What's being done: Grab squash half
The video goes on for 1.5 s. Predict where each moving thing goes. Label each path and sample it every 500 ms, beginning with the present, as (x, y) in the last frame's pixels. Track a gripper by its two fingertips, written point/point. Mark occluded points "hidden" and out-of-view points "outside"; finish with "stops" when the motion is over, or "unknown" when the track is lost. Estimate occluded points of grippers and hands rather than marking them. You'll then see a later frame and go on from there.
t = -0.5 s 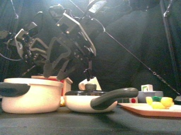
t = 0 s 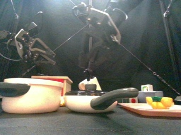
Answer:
yellow toy squash half: (159, 103) (159, 103) (162, 103) (165, 101)
right gripper: (83, 68)/(93, 70) (153, 86)/(148, 86) (168, 99)/(158, 96) (171, 106)/(164, 100)

